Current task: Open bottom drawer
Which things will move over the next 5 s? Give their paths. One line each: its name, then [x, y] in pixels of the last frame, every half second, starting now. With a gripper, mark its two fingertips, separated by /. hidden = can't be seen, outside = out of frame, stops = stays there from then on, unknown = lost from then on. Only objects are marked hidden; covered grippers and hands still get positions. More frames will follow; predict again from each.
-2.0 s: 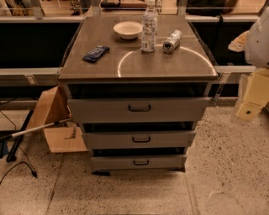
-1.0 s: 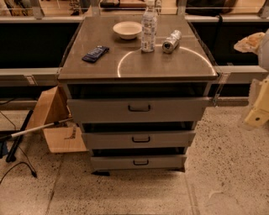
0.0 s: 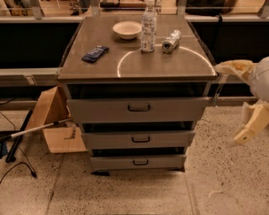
robot gripper with yellow fingers: [215, 68]/[232, 143] [210, 74]/[223, 146] [206, 82]/[216, 154] [202, 96]/[211, 166] [197, 110]/[205, 178] [194, 122]/[201, 186] [192, 133]/[197, 193] [190, 136]/[195, 196] [186, 143]/[191, 201] [183, 151]/[187, 206] [179, 157]/[184, 209]

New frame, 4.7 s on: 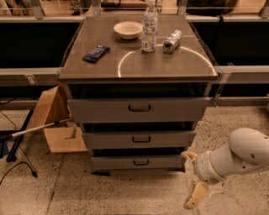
robot gripper with yellow fingers: [182, 154]/[186, 207] [178, 158]/[182, 210] [175, 163]/[179, 213] [171, 166]/[174, 213] [166, 165]/[167, 213] [163, 164]/[160, 211] [162, 161]/[157, 206] [163, 159]/[157, 203] [163, 158]/[158, 201] [167, 155]/[162, 196] [167, 153]/[162, 193]

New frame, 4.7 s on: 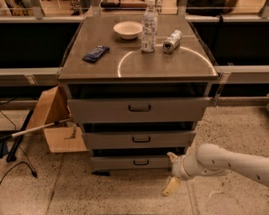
robot gripper with yellow fingers: [168, 154]/[163, 195] [166, 152]/[161, 192] [164, 151]/[159, 189] [163, 149]/[157, 186] [162, 146]/[154, 183] [162, 146]/[154, 182] [161, 148]/[154, 183] [161, 150]/[155, 185] [160, 153]/[155, 188] [160, 154]/[156, 189] [161, 155]/[156, 190]

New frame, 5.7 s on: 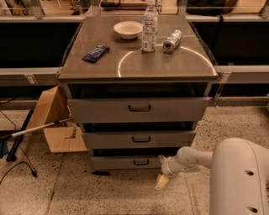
robot gripper with yellow fingers: [160, 156]/[156, 189] [158, 154]/[154, 185] [156, 152]/[151, 182] [156, 152]/[151, 182] [156, 151]/[150, 181] [158, 150]/[151, 180] [158, 151]/[151, 179] [157, 152]/[151, 176] [154, 157]/[151, 168] [153, 160]/[151, 169] [153, 163]/[151, 170]

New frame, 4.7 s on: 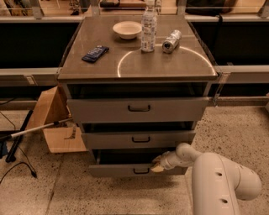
gray drawer with black handle: [138, 163] [138, 164] [139, 166] [139, 167] [139, 169] [139, 170] [139, 174] [139, 176] [139, 178] [139, 180] [139, 181]
robot gripper with yellow fingers: [153, 161]/[150, 169] [153, 164]/[151, 171] [153, 166]/[151, 174] [153, 169]/[151, 177] [153, 173]/[152, 181] [154, 175]/[152, 182] [154, 183]/[153, 190] [153, 189]/[153, 196] [154, 193]/[154, 199] [155, 196]/[154, 203] [155, 198]/[155, 205]

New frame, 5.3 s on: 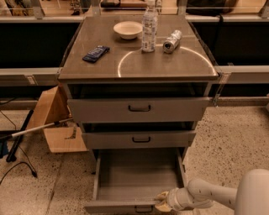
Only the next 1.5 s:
robot gripper with yellow fingers: [155, 199]/[155, 206] [155, 199]/[155, 206] [159, 193]/[158, 211] [163, 186]/[160, 213]

